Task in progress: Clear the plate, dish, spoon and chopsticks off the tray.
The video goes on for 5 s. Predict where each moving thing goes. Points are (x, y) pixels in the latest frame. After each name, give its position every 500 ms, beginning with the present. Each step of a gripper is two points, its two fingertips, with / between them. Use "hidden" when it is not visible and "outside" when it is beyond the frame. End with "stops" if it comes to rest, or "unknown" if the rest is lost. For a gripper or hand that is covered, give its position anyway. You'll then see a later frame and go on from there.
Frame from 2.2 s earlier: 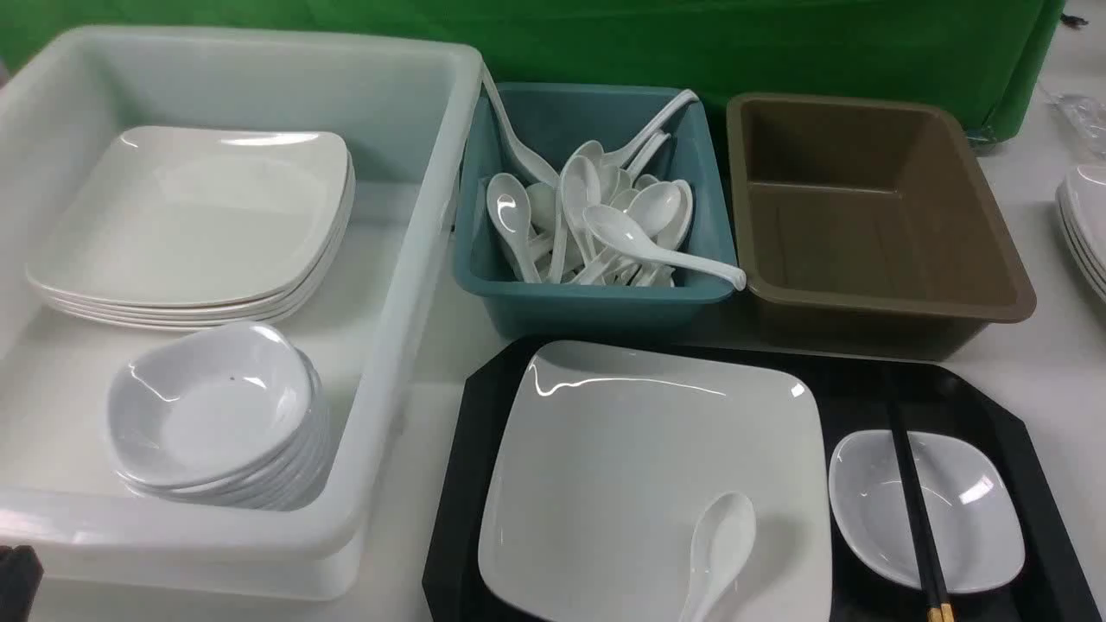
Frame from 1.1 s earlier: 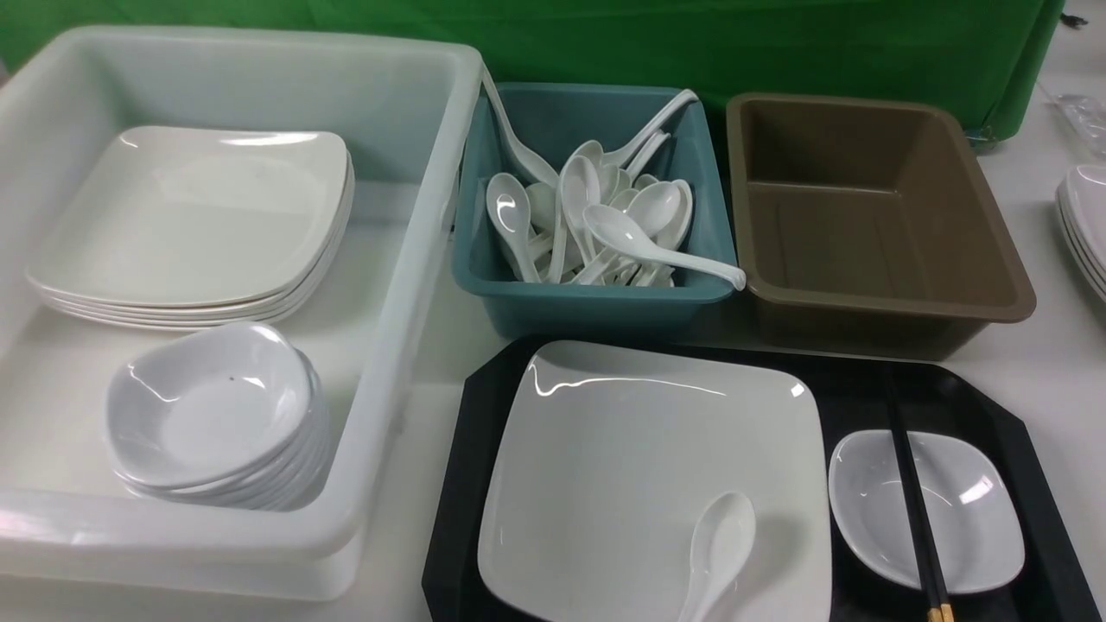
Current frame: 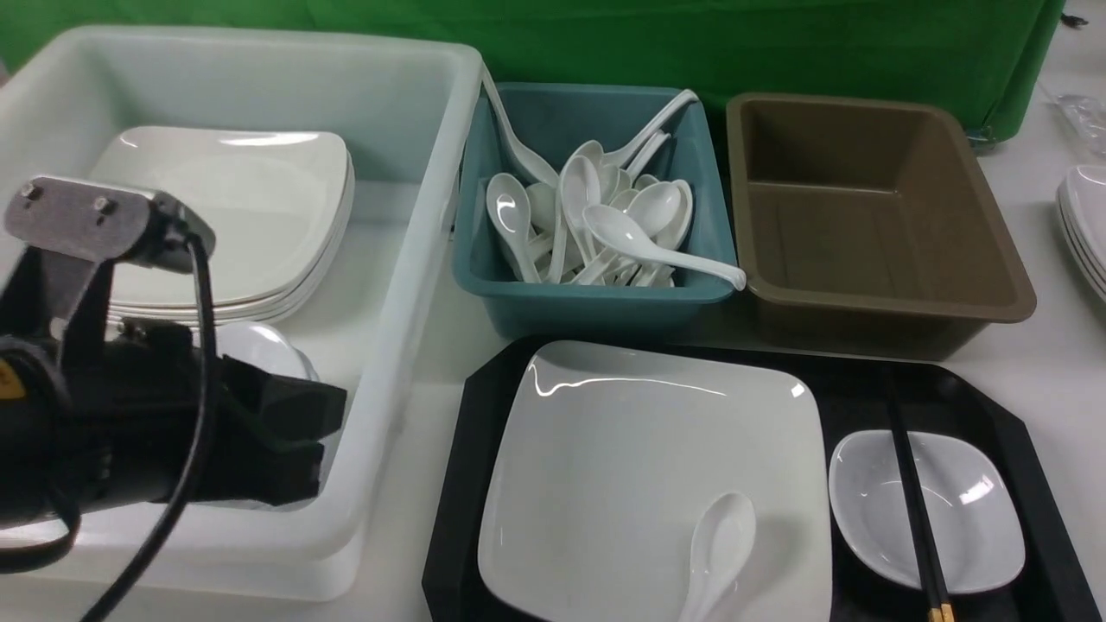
black chopsticks: (916, 501) (916, 501) (916, 501) (910, 503) (905, 506) (932, 490) (942, 321) (873, 141) (854, 217) (859, 245) (859, 245)
robot's left gripper: (322, 404)/(325, 405) (357, 401)/(359, 402) (370, 439)/(372, 441) (367, 437)/(369, 440) (367, 438)/(369, 441) (367, 444)/(369, 447) (331, 276)/(333, 278) (341, 248)/(344, 250) (335, 265)/(337, 268) (342, 295)/(345, 298) (342, 296)/(345, 299)
robot's right gripper: outside outside (975, 436)/(1003, 433) (857, 460)/(903, 456) (845, 467)/(889, 464) (874, 481)/(891, 477) (917, 269)/(935, 264) (854, 68)/(870, 69) (888, 89)/(923, 87) (883, 415)/(920, 382) (829, 515)/(867, 460)

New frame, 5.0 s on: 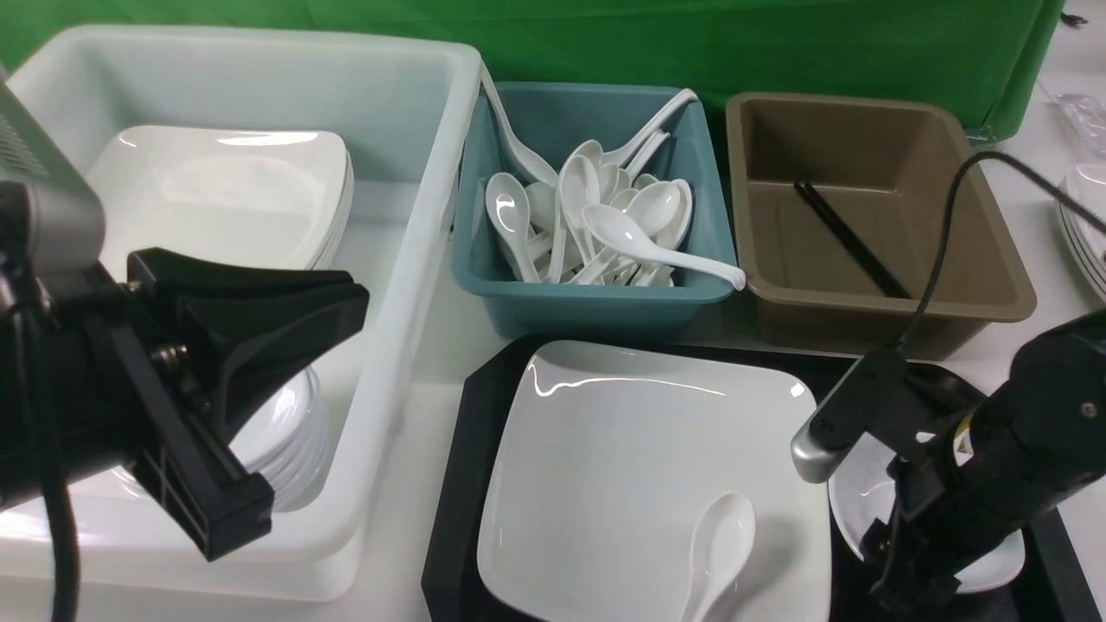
small white dish: (926, 511) (930, 499) (839, 378) (571, 368) (265, 391) (204, 396) (204, 396) (204, 396) (204, 396) hidden hidden
robot's left gripper: (342, 296)/(345, 299) (342, 297)/(345, 300) (334, 323)/(336, 325) outside outside outside (65, 499)/(68, 501) (342, 492)/(344, 494) (625, 602)/(629, 606) (676, 562)/(736, 611) (675, 548)/(700, 573)
robot's right gripper: (829, 515)/(867, 460) (823, 511)/(841, 482) (811, 400)/(817, 392) (251, 286)/(252, 271) (111, 348)/(111, 336) (163, 413)/(154, 323) (483, 182)/(494, 159) (871, 464)/(908, 437) (1040, 508)/(1078, 482) outside outside

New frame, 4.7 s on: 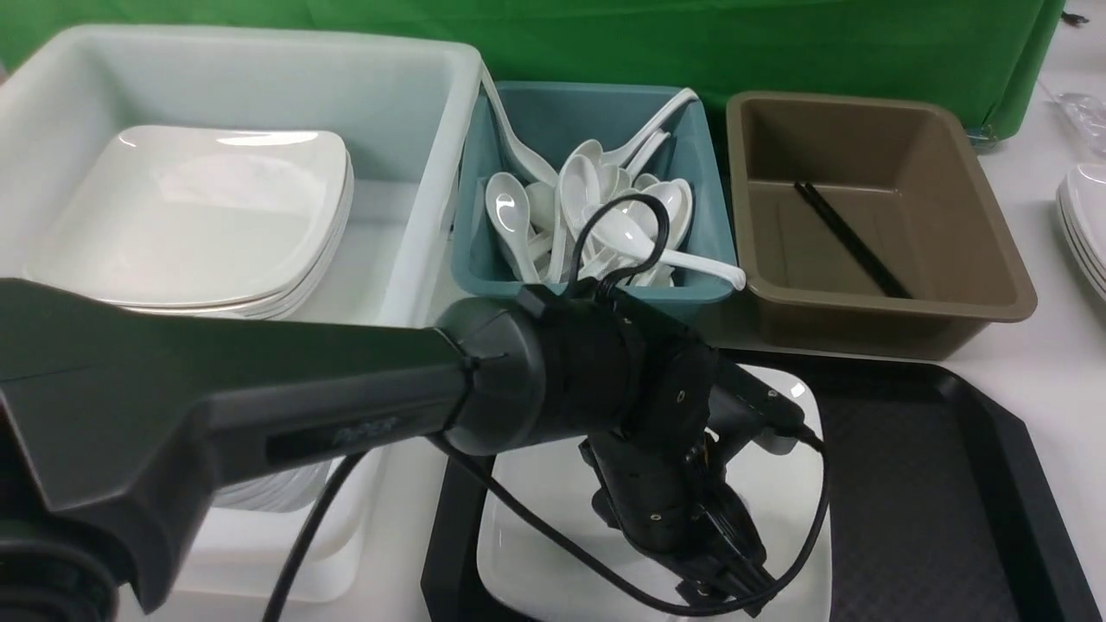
white soup spoon: hidden hidden hidden (571, 121) (574, 204) stops
robot's left gripper: (663, 543)/(718, 596) (677, 542)/(701, 568) (685, 137)/(715, 155) (556, 121)/(582, 130) (530, 68)/(586, 85) (580, 381)/(580, 384) (521, 552)/outside (543, 525)/(520, 601) (523, 527)/(497, 597) (511, 535)/(491, 582) (533, 573)/(525, 591)

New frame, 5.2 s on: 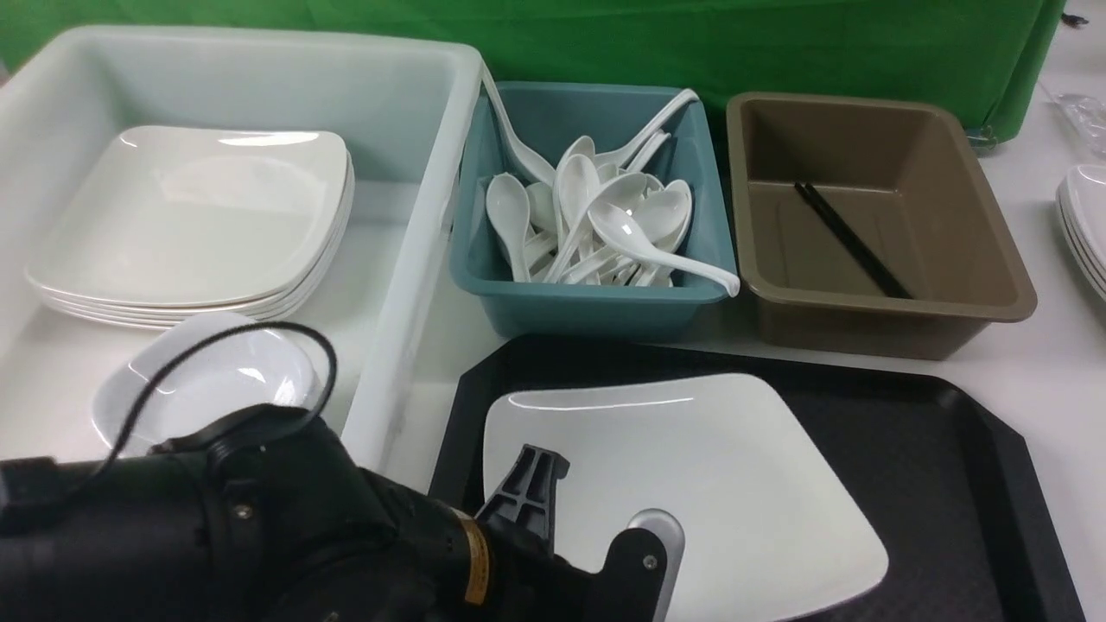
white square plate: (667, 506) (657, 544) (688, 556) (703, 513) (634, 345) (428, 166) (180, 200) (187, 204) stops
robot's left gripper: (562, 611)/(558, 620) (563, 620)/outside outside (559, 597)/(557, 605) (516, 355)/(516, 363) (224, 194)/(226, 200) (184, 225)/(186, 229) (203, 251)/(204, 253) (205, 248)/(224, 281) (162, 154)/(229, 221) (161, 142)/(164, 144)
robot's right gripper: outside outside outside outside outside (1098, 261)/(1102, 259) (1030, 307)/(1034, 304) (1015, 329)/(1018, 326) (1000, 354)/(1003, 352) stops

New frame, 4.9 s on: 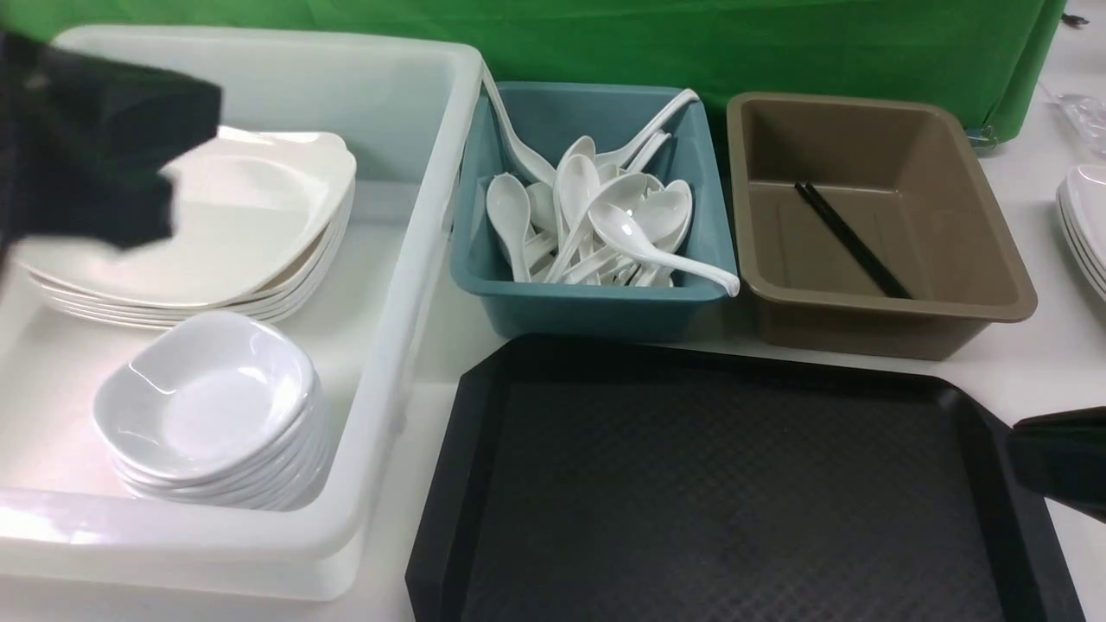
robot's left gripper: (180, 108)/(189, 112) (156, 362)/(158, 363) (190, 427)/(192, 429) (177, 435)/(179, 437) (173, 437)/(176, 439) (172, 435)/(175, 438) (172, 435)/(175, 438) (153, 440)/(156, 443) (76, 436)/(80, 438) (36, 571)/(40, 571) (35, 572)/(38, 572)
robot's right gripper: (1000, 361)/(1004, 356) (1005, 345)/(1013, 338) (1001, 346)/(1016, 334) outside outside outside outside outside outside stops

